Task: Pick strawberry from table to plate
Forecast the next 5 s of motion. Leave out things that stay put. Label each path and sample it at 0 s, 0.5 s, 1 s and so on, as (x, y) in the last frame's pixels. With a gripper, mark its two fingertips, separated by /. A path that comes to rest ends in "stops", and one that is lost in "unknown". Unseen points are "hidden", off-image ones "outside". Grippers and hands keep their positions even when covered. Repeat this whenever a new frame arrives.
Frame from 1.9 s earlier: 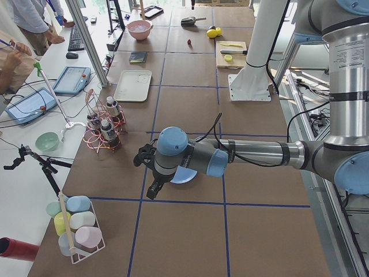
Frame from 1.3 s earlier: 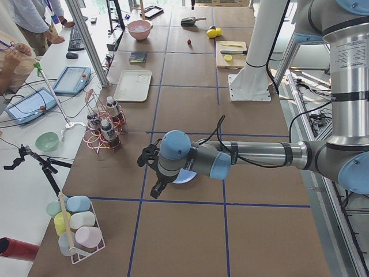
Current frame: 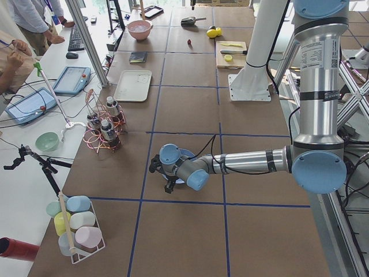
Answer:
blue plate: (180, 166) (178, 154) (176, 141) (180, 120) (188, 94) (193, 76) (192, 78) (192, 81) stops
robot's left gripper: (171, 190)/(179, 174) (173, 188)/(177, 178) (173, 168)/(173, 167) (172, 128)/(172, 127) (186, 96)/(186, 95) (192, 90)/(193, 89) (191, 94)/(191, 93) (191, 92)/(191, 88) (193, 90)/(192, 79) stops
robot's right gripper: (193, 12)/(192, 9) (193, 12)/(192, 9) (193, 12)/(192, 9) (193, 12)/(192, 9) (193, 12)/(191, 9) (193, 12)/(191, 9) (193, 12)/(191, 9) (192, 12)/(190, 9) (192, 21)/(190, 18) (191, 34)/(190, 31) (192, 43)/(190, 38)

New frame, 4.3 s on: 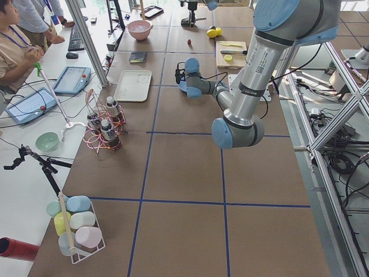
red strawberry: (189, 42) (189, 42) (189, 42) (189, 42) (189, 42) (189, 42) (188, 48) (188, 53) hidden hidden hidden
robot's left gripper: (193, 90)/(193, 78) (193, 90)/(193, 78) (193, 90)/(193, 78) (192, 90)/(192, 77) (192, 90)/(191, 77) (192, 89)/(191, 77) (192, 88)/(192, 75) (183, 90)/(183, 77) (177, 100)/(179, 86) (175, 103)/(177, 89) (175, 104)/(177, 89)
robot's right gripper: (192, 30)/(190, 27) (191, 40)/(189, 36) (192, 44)/(190, 39) (191, 46)/(190, 41) (191, 46)/(189, 42) (190, 45)/(189, 43) (188, 51)/(188, 50) (188, 64)/(189, 63) (193, 76)/(195, 75) (192, 82)/(193, 80) (191, 84)/(193, 82)

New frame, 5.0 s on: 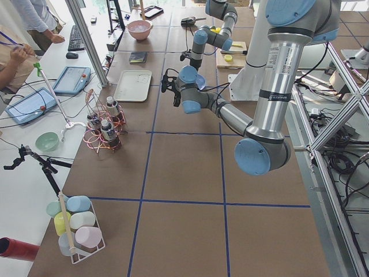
robot's left gripper: (175, 104)/(177, 90) (175, 104)/(177, 90) (175, 104)/(177, 90) (175, 104)/(177, 90) (175, 104)/(177, 90) (175, 104)/(177, 90) (175, 105)/(177, 90) (173, 115)/(177, 101) (161, 142)/(170, 129) (150, 168)/(162, 154) (144, 178)/(156, 162)
robot's right gripper: (191, 84)/(193, 82) (189, 85)/(191, 83) (188, 86)/(190, 84) (189, 85)/(190, 83) (189, 85)/(191, 83) (190, 85)/(191, 83) (190, 84)/(194, 79) (189, 66)/(194, 61) (189, 46)/(191, 41) (187, 27)/(187, 22) (189, 14)/(188, 9)

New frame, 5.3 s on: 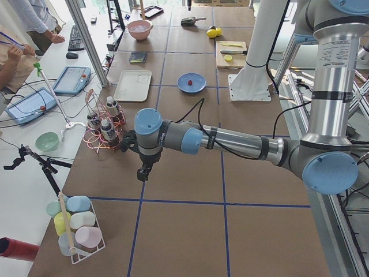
robot's left gripper: (146, 179)/(157, 161) (159, 176)/(168, 158) (165, 182)/(173, 163) (167, 186)/(174, 167) (172, 195)/(178, 175) (173, 196)/(178, 176) (171, 194)/(177, 174) (169, 192)/(175, 173) (168, 191)/(174, 172) (167, 190)/(173, 171) (168, 192)/(176, 173)

